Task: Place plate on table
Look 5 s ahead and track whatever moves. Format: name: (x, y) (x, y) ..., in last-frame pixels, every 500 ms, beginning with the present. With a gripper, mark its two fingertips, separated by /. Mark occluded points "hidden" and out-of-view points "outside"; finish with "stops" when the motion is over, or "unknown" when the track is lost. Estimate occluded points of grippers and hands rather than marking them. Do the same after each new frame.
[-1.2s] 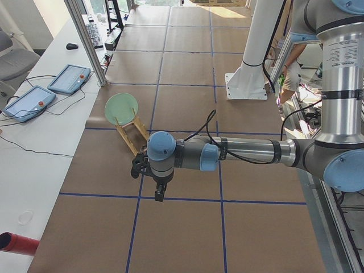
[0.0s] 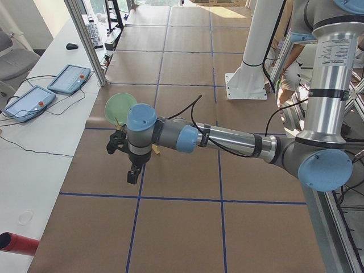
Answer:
light green plate: (121, 109) (121, 109) (121, 109) (121, 109) (121, 109) (122, 109) (124, 96) (127, 80) (140, 77) (167, 88) (180, 100)
black robot gripper: (131, 183)/(134, 177) (117, 143)/(120, 137) (115, 130)/(117, 126) (114, 120)/(116, 117) (113, 110)/(114, 107) (113, 108)/(114, 106) (114, 91)/(115, 89) (116, 72)/(117, 70) (129, 67)/(131, 65) (159, 78)/(160, 76) (175, 91)/(175, 89)

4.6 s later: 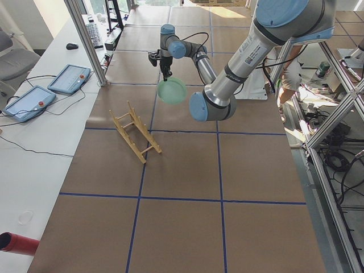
light green plate: (172, 90) (182, 102) (184, 104) stops
black robot gripper: (165, 81)/(166, 78) (177, 93)/(178, 91) (161, 101)/(163, 99) (142, 107)/(145, 107) (130, 125)/(134, 125) (140, 182)/(144, 180) (145, 204)/(150, 202) (148, 202)/(151, 200) (150, 201)/(153, 199) stops

